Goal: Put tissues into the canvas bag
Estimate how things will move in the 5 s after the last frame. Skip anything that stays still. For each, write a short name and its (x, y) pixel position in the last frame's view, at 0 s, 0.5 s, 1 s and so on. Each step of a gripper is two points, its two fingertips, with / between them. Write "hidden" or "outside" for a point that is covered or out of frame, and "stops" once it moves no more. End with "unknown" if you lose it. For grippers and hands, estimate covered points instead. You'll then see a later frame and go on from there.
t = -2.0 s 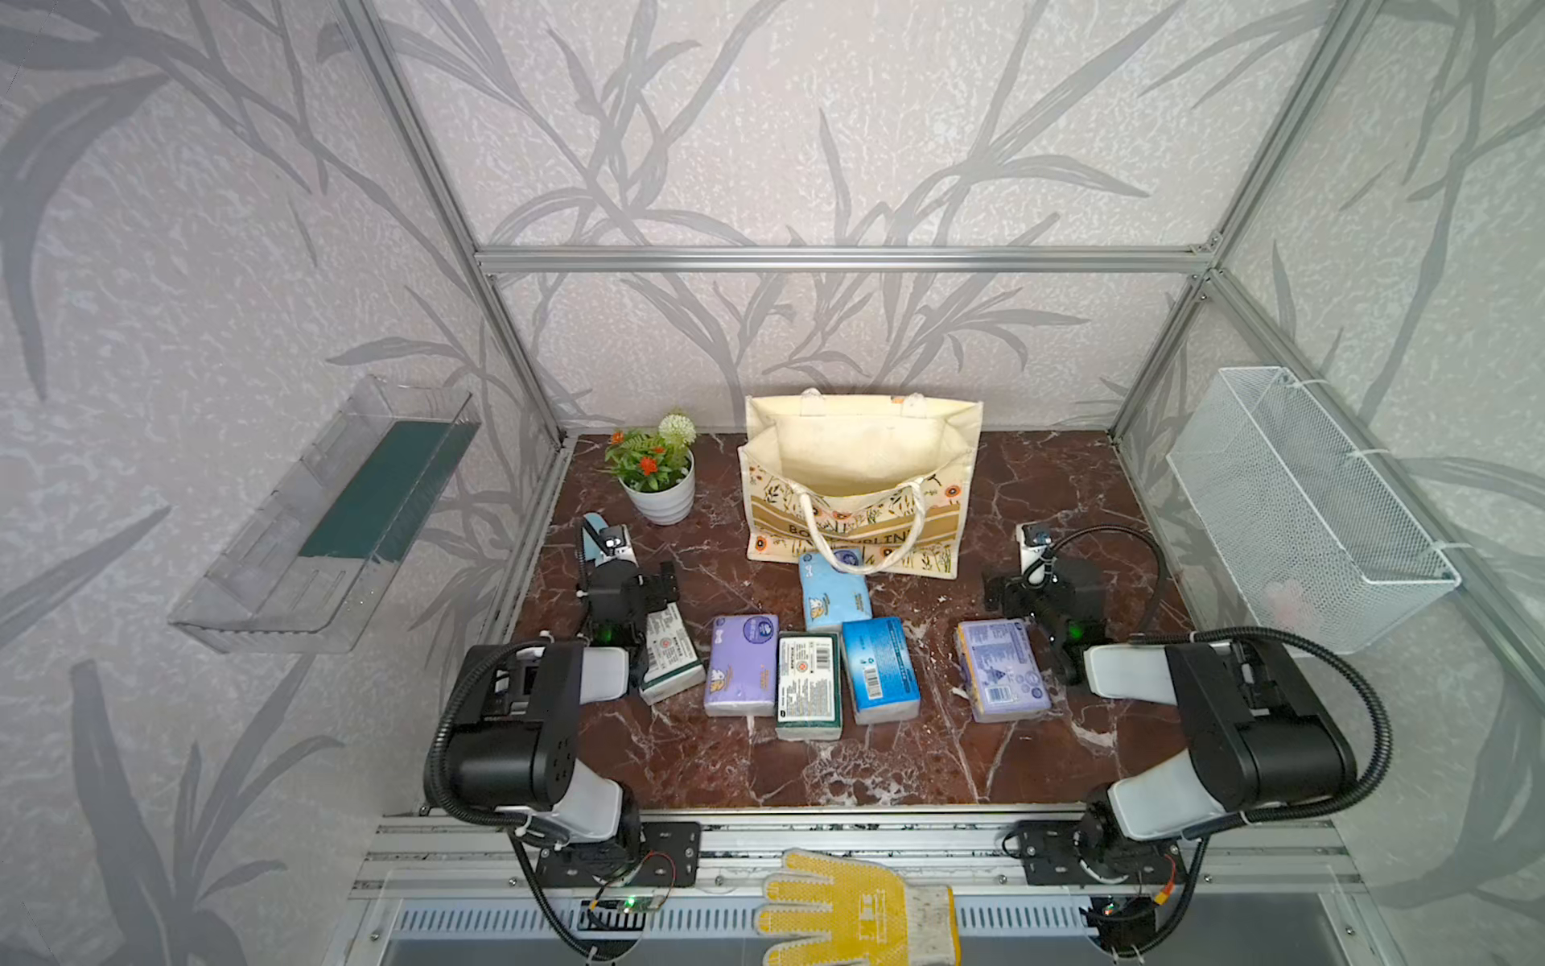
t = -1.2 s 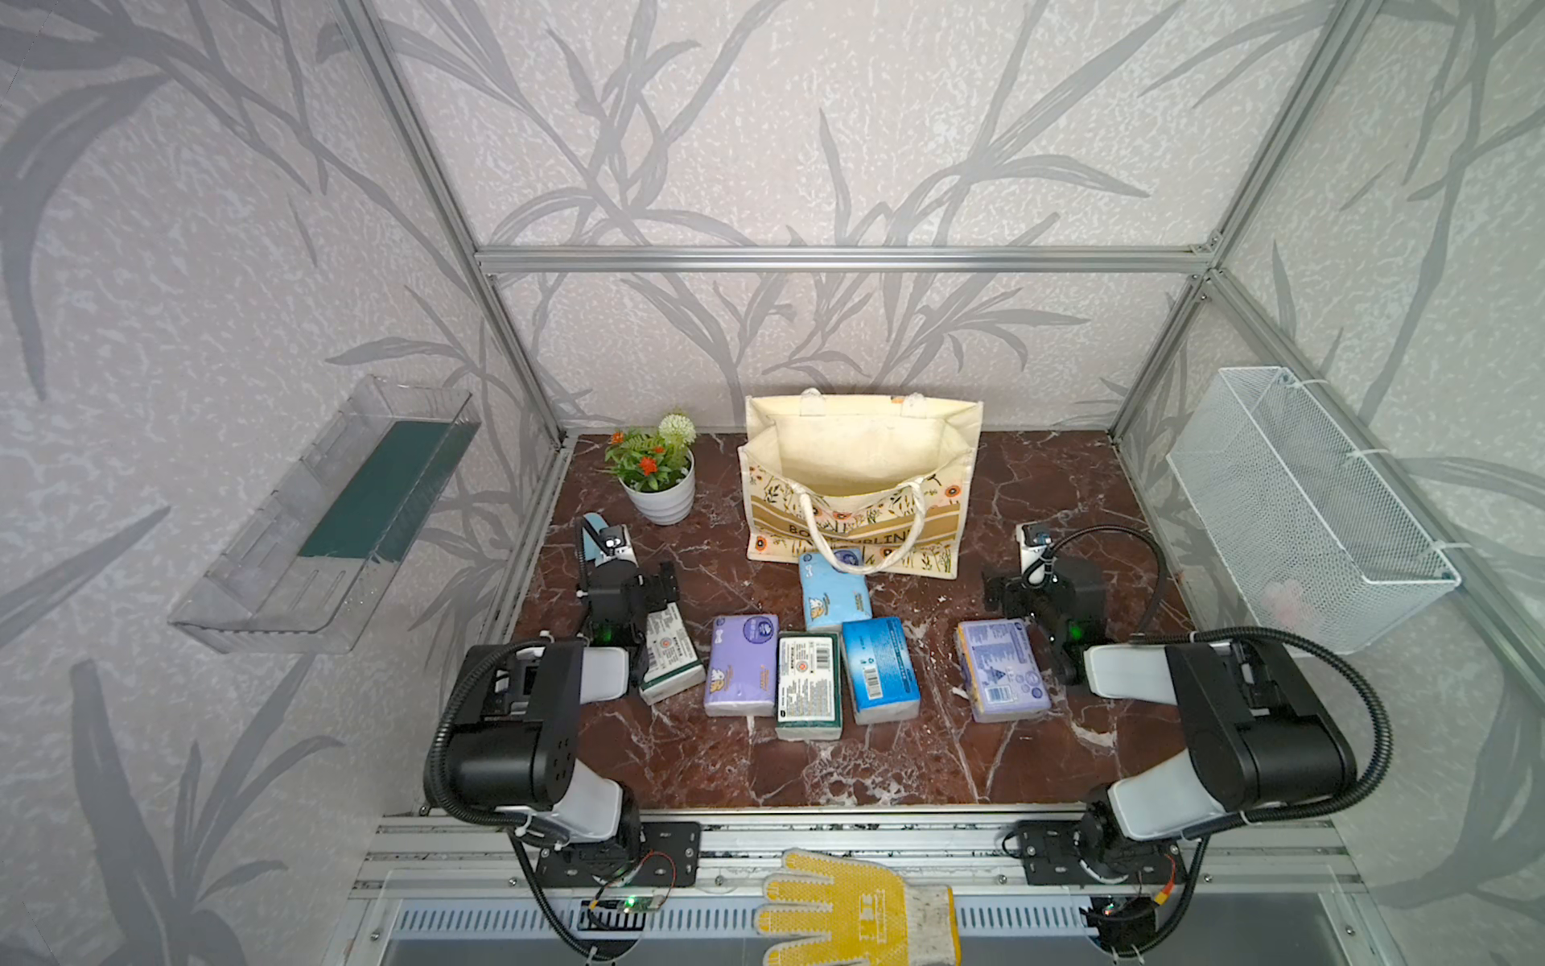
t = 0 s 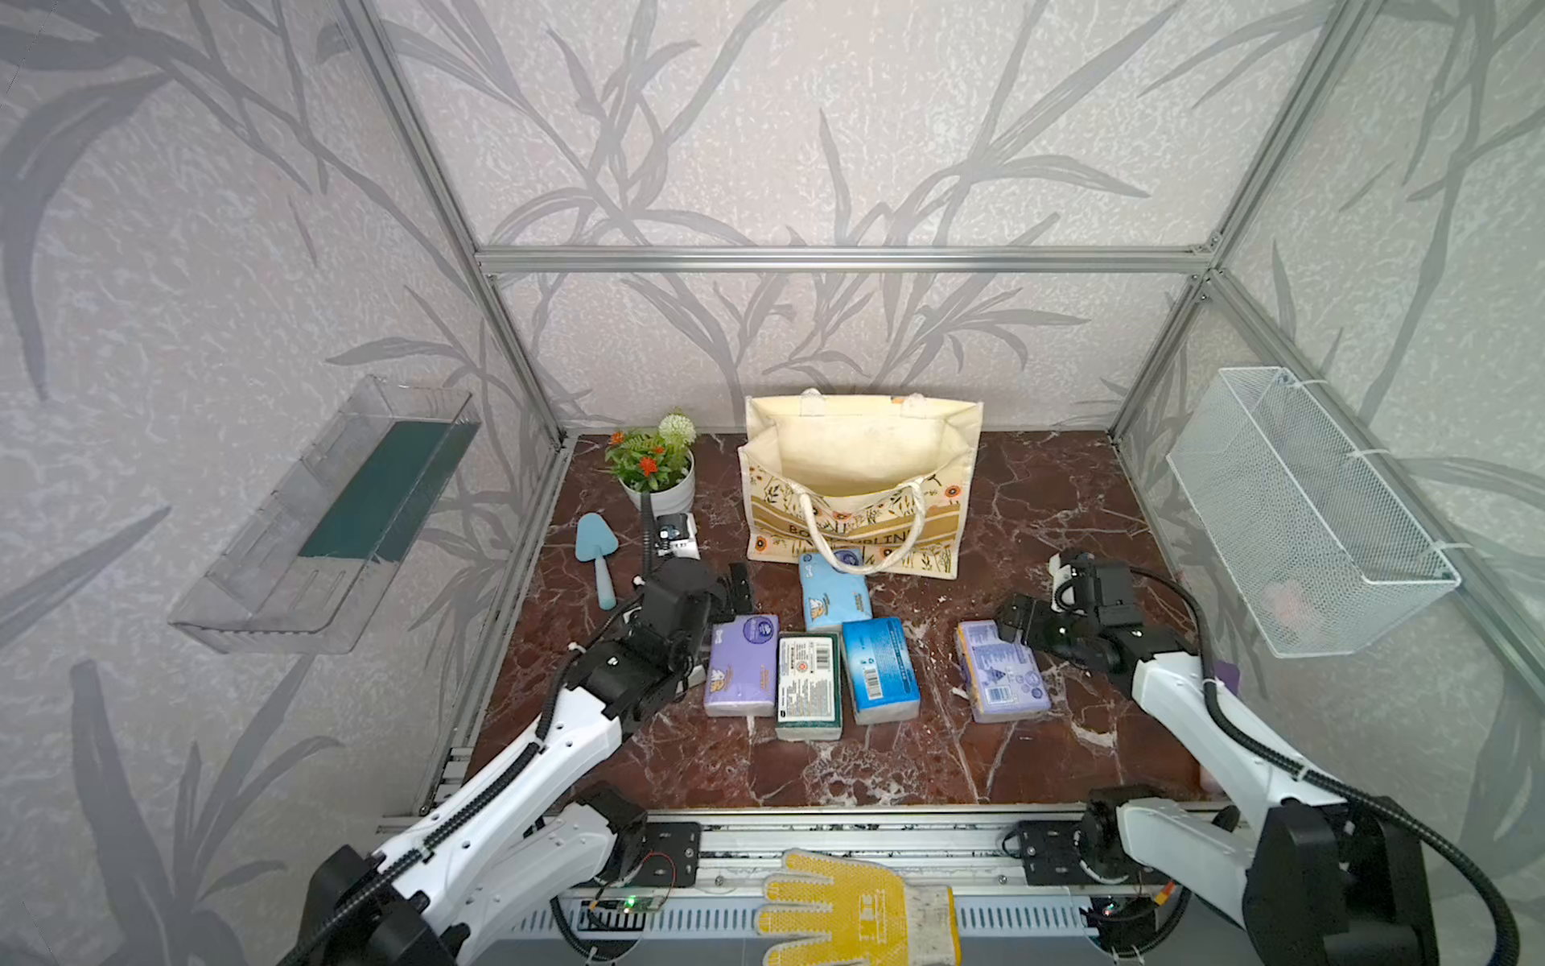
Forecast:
lavender patterned tissue pack: (1002, 669) (1002, 669) (982, 661) (970, 657) (968, 657) (968, 657) (968, 657) (970, 657) (975, 657) (970, 645) (970, 642)
left gripper: (741, 568)/(727, 575) (852, 618)/(850, 657) (906, 621)/(896, 664) (944, 626)/(929, 670) (956, 633)/(942, 674) (966, 622)/(954, 658) (965, 617)/(953, 653) (964, 616)/(951, 657) (978, 616)/(966, 657) (980, 594)/(968, 628) (958, 606)/(946, 647)
right gripper: (1009, 599)/(997, 633) (1007, 635)/(992, 669) (978, 634)/(986, 667) (964, 636)/(985, 669) (970, 645)/(990, 674) (972, 643)/(991, 672) (979, 639)/(998, 671) stops

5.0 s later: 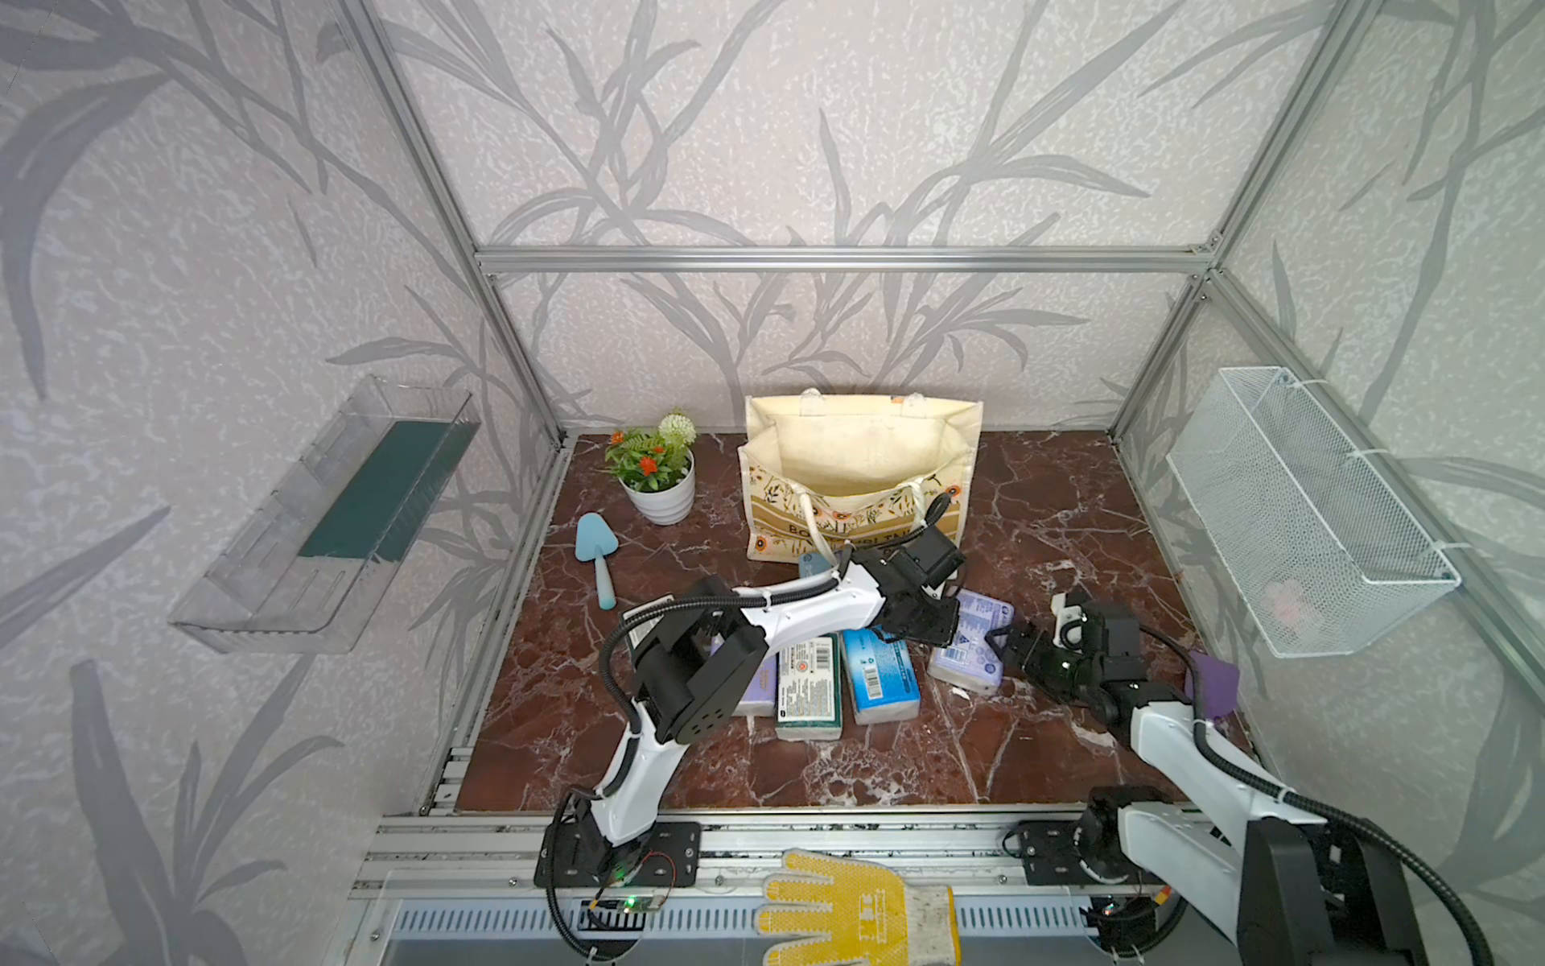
lavender patterned tissue pack: (970, 642) (970, 642) (965, 637) (961, 633) (956, 630) (956, 628) (973, 621) (987, 619) (995, 607) (1007, 572) (996, 529)
left gripper: (958, 606)/(946, 647) (956, 608)/(948, 649) (946, 601)/(939, 642) (944, 597)/(937, 638) (942, 594)/(937, 635) (949, 597)/(944, 638) (960, 591)/(955, 635) (968, 596)/(962, 639) (972, 592)/(964, 636) (963, 574)/(953, 619) (935, 544)/(924, 591)
right gripper: (985, 633)/(1002, 664) (973, 629)/(996, 662) (968, 622)/(992, 656) (968, 618)/(990, 650) (968, 618)/(990, 647) (968, 616)/(992, 645) (985, 610)/(1006, 638) (999, 610)/(1018, 636) (1008, 598)/(1027, 625) (1022, 565)/(1041, 595) (1013, 523)/(1033, 554)

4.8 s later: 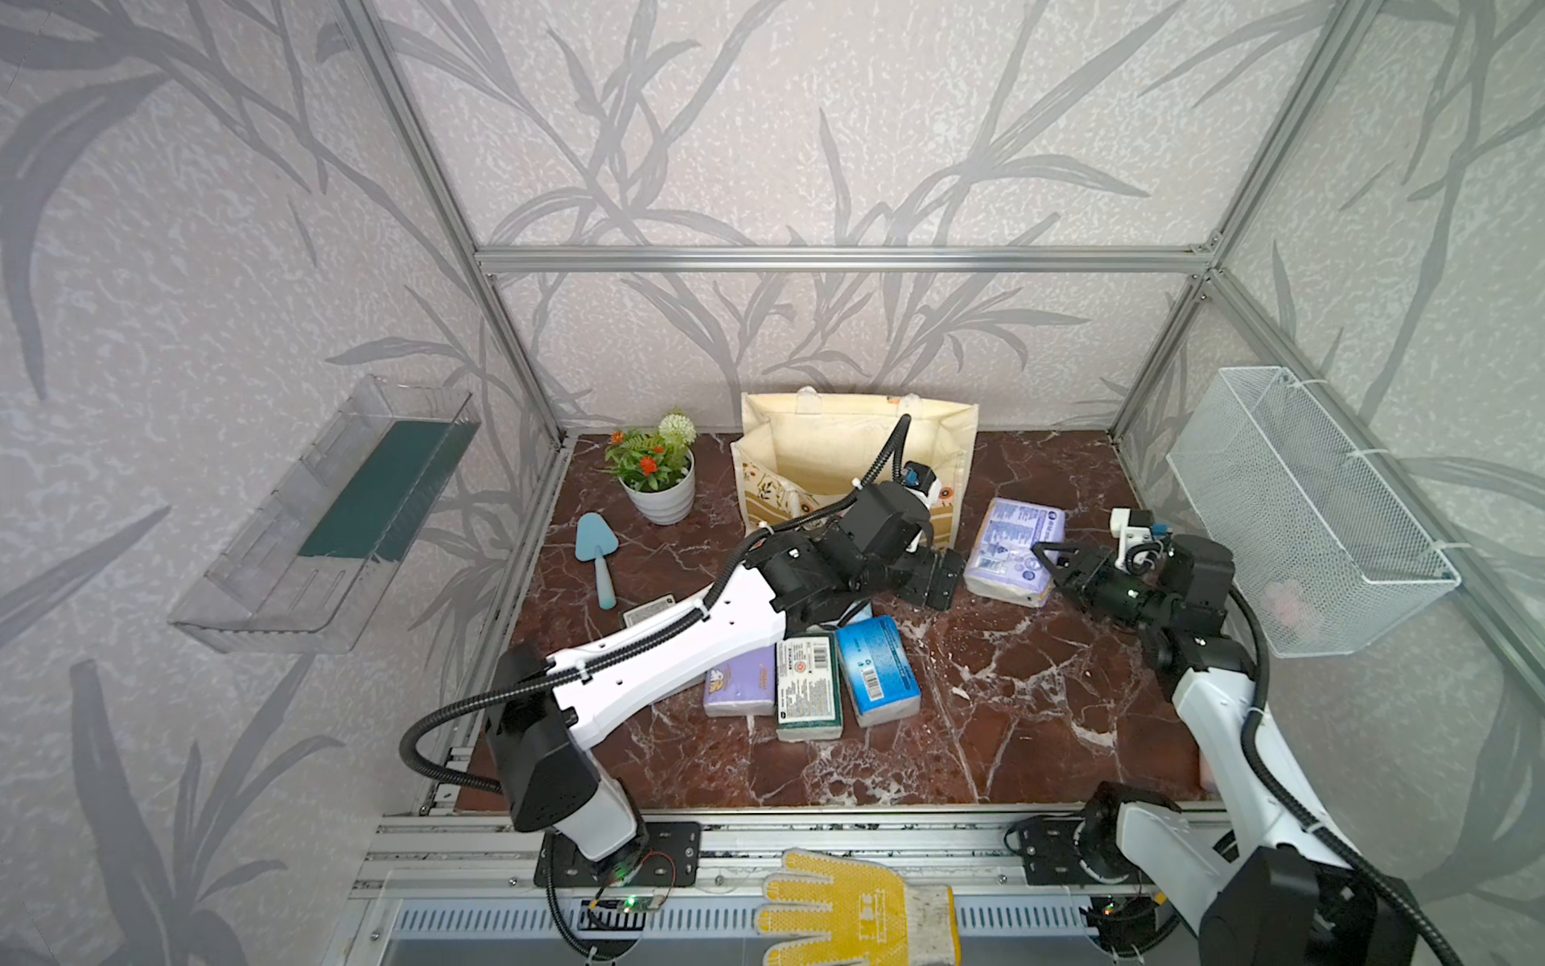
lavender patterned tissue pack: (1014, 551) (970, 497) (927, 443) (884, 389) (835, 411) (833, 427) (835, 442) (823, 454) (818, 466) (832, 468) (835, 469)
left gripper: (958, 563)/(946, 609) (899, 517)/(891, 563) (839, 471)/(835, 518) (780, 425)/(780, 473) (780, 411)/(777, 456) (780, 418)/(775, 454) (785, 406)/(780, 440) (794, 408)/(789, 437) (792, 420)/(787, 447) (800, 422)/(796, 449) (809, 423)/(804, 449)
right gripper: (1031, 546)/(1050, 577) (987, 489)/(1007, 520) (944, 433)/(965, 463) (900, 377)/(922, 406) (847, 401)/(869, 425) (845, 418)/(867, 440) (845, 432)/(867, 452) (833, 440)/(855, 459) (828, 449)/(850, 471) (838, 451)/(855, 473) (828, 449)/(842, 471)

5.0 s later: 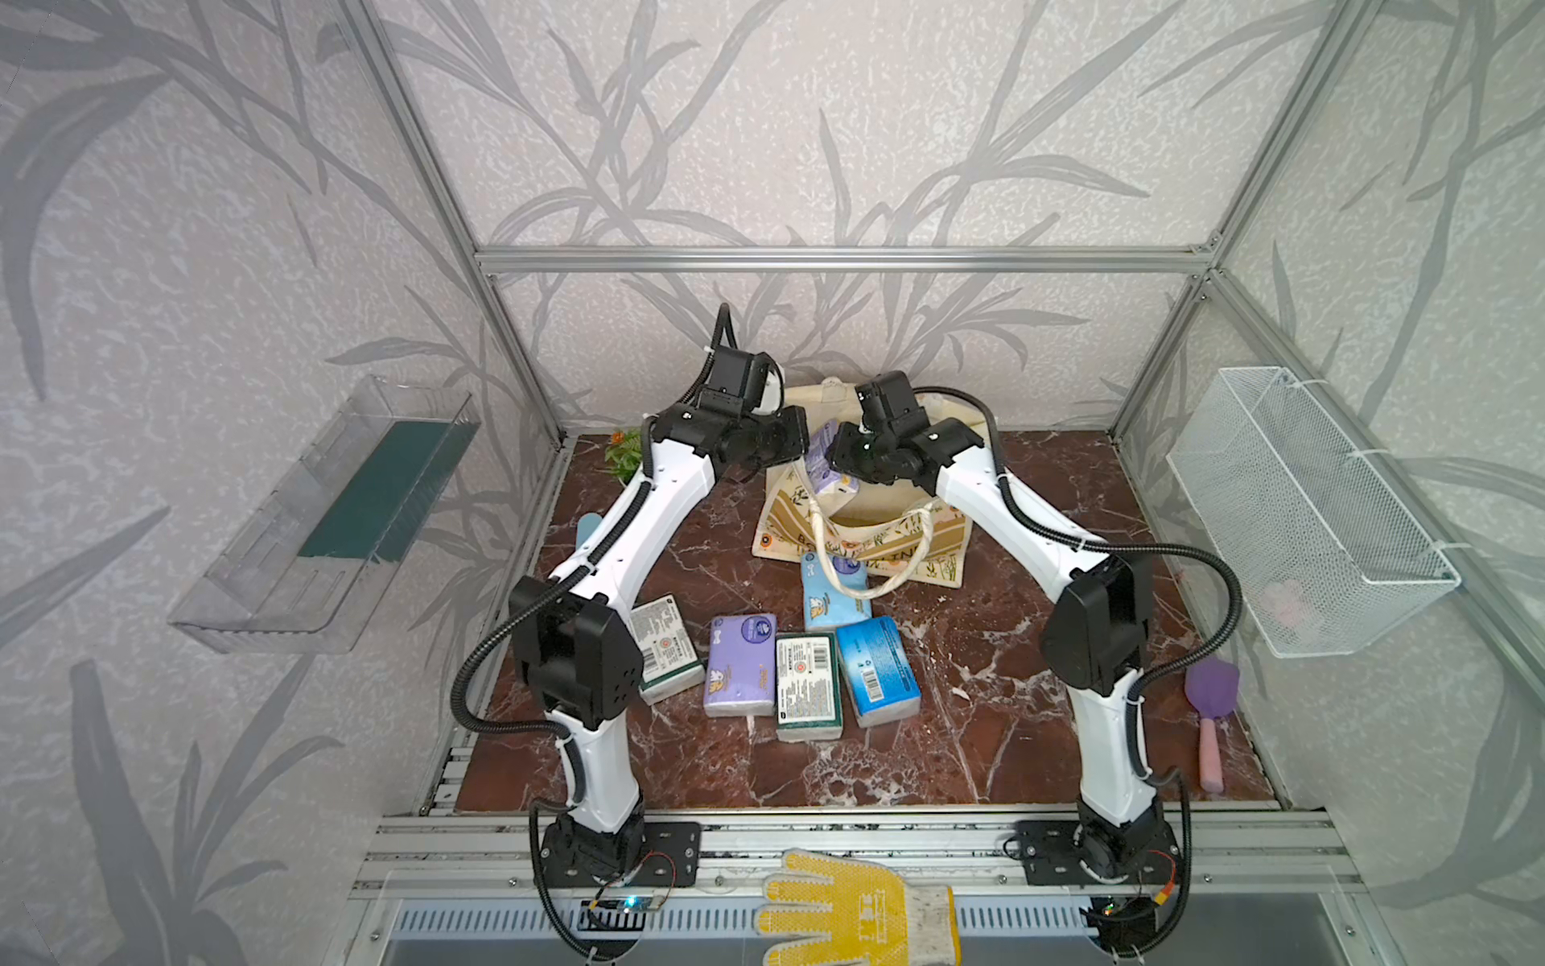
lavender patterned tissue pack: (835, 469) hidden hidden hidden (842, 497) stops
left gripper: (809, 423)/(804, 449) (813, 427)/(809, 448) (818, 430)/(814, 445) (822, 428)/(817, 443) (820, 419)/(817, 438) (814, 413)/(812, 442) (800, 430)/(799, 467) (803, 490)/(802, 534) (825, 581)/(824, 629) (851, 641)/(848, 687) (875, 670)/(868, 713)
right gripper: (828, 449)/(842, 471) (830, 473)/(842, 493) (830, 485)/(842, 505) (829, 481)/(841, 503) (827, 469)/(833, 499) (830, 446)/(827, 482) (839, 422)/(831, 459) (870, 442)/(877, 485) (919, 544)/(936, 588) (937, 626)/(955, 670) (930, 661)/(951, 703)

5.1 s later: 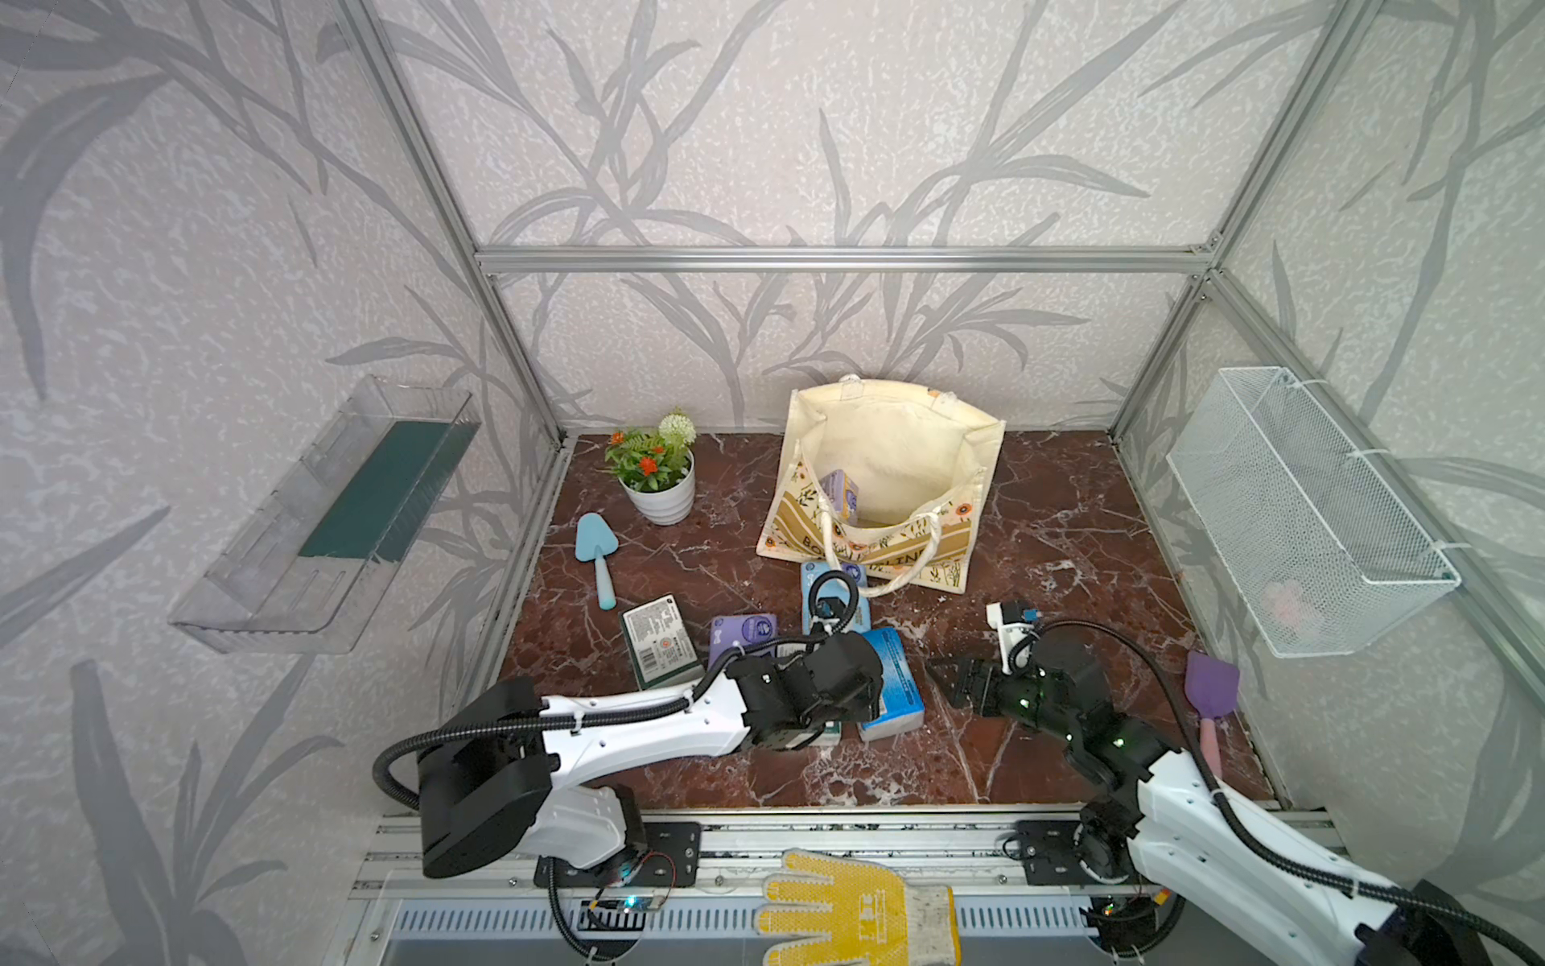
bright blue tissue pack: (879, 681) (879, 681) (881, 681) (899, 675) (912, 669) (910, 671) (912, 673) (911, 674) (909, 674) (908, 672) (921, 664)
left gripper: (879, 671)/(872, 715) (898, 667)/(884, 710) (908, 659)/(896, 708) (925, 648)/(913, 698) (931, 634)/(919, 680) (916, 639)/(904, 689) (899, 634)/(887, 687) (896, 635)/(885, 688) (895, 635)/(885, 688) (891, 635)/(882, 687) (881, 633)/(874, 683)

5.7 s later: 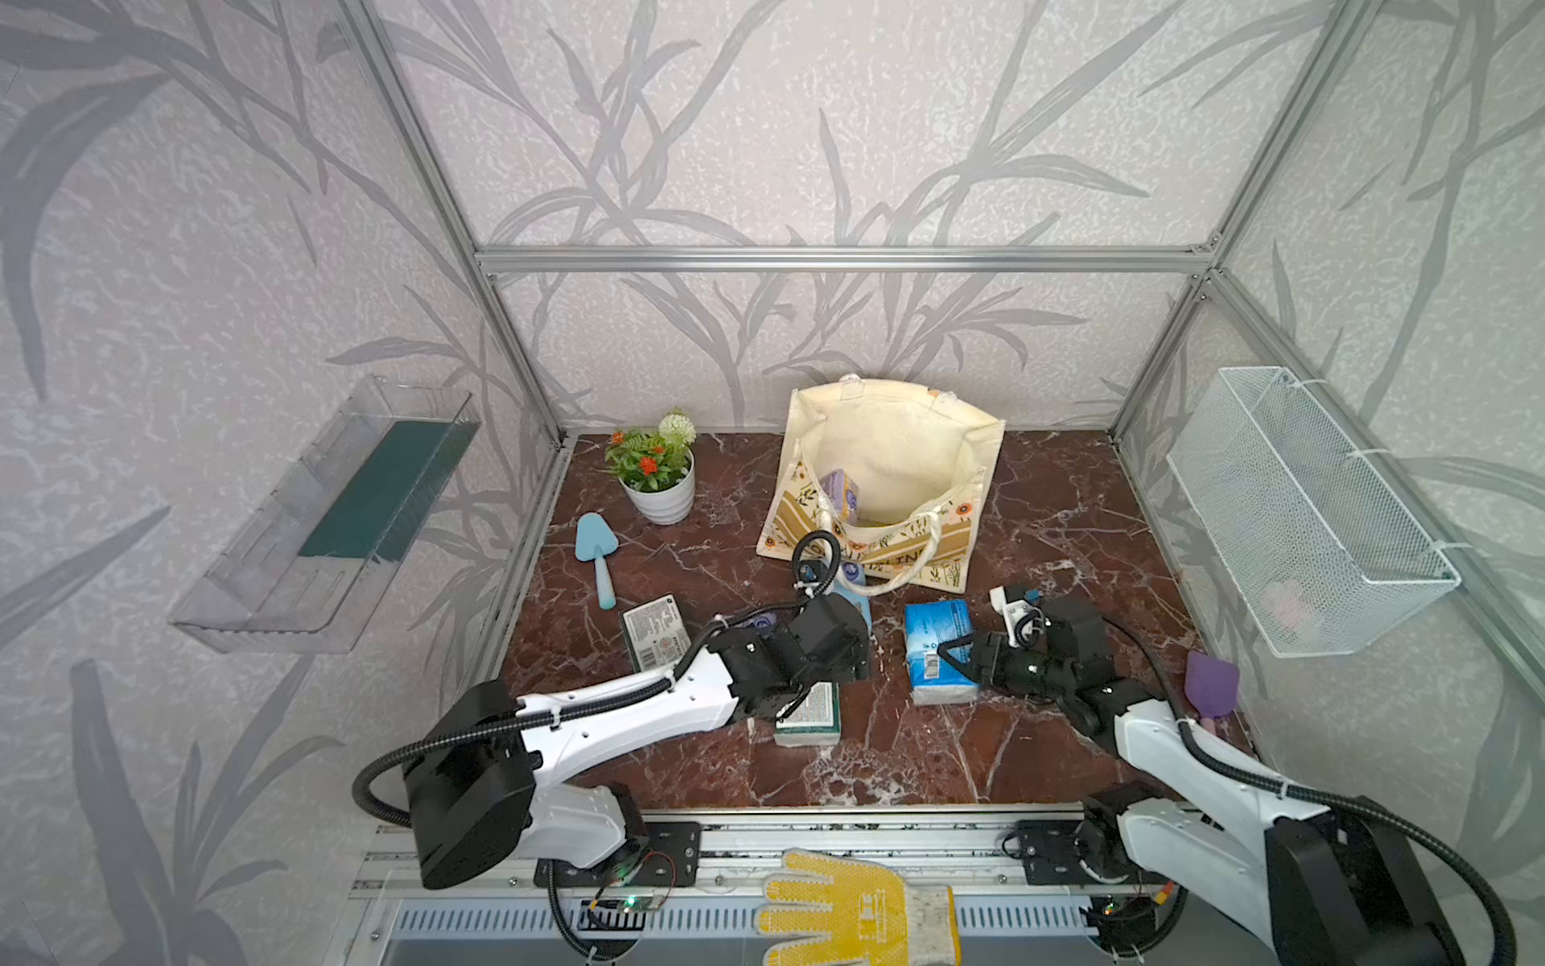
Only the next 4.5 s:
bright blue tissue pack: (939, 652) (979, 624) (1013, 591) (1032, 545) (1021, 480) (945, 431) (869, 430) (853, 450) (848, 465) (843, 486)
left gripper: (867, 630)/(862, 676) (844, 610)/(844, 656) (832, 602)/(832, 648) (825, 597)/(825, 642) (822, 595)/(822, 641) (813, 580)/(813, 625) (795, 512)/(795, 559) (800, 425)/(798, 473) (824, 425)/(815, 467) (830, 418)/(823, 459)
right gripper: (934, 645)/(958, 671) (979, 617)/(1003, 645) (1013, 586)/(1037, 617) (1033, 542)/(1056, 572) (1022, 478)/(1046, 509) (945, 427)/(971, 456) (868, 423)/(892, 448) (849, 440)/(870, 463) (841, 458)/(860, 477) (831, 481)/(850, 498)

